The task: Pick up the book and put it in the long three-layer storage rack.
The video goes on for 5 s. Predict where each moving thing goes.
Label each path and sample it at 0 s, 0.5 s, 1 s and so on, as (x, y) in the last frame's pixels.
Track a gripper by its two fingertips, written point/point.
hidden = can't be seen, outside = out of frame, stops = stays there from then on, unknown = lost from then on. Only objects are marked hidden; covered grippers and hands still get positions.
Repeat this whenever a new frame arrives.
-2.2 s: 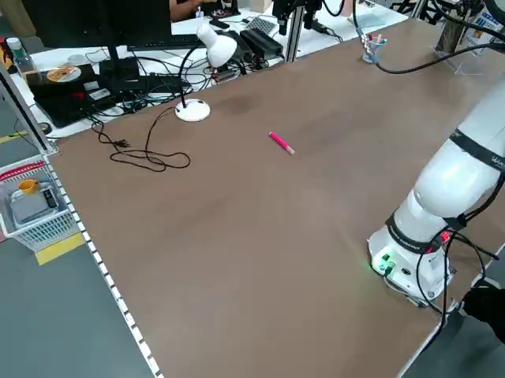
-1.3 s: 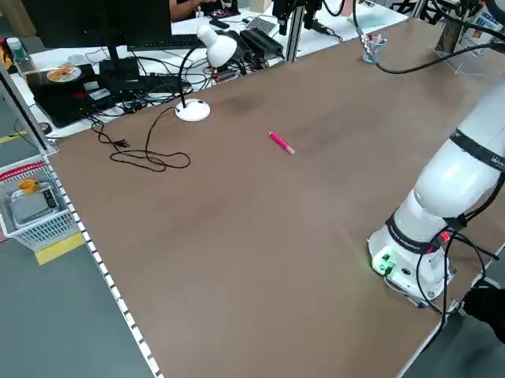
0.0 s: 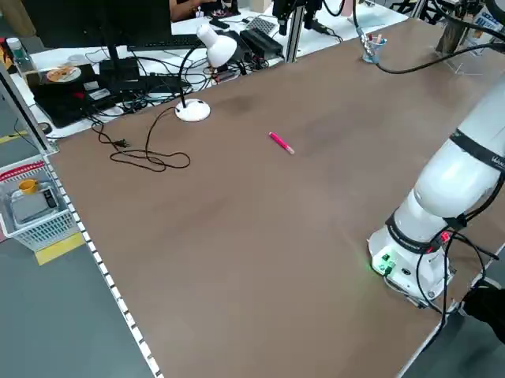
black two-finger gripper: (283, 35)/(308, 28) (283, 35)/(308, 28) (283, 35)/(308, 28) (283, 34)/(308, 28) (282, 33)/(307, 27) (282, 32)/(307, 25) (279, 29)/(304, 23) (276, 27)/(301, 20) stops

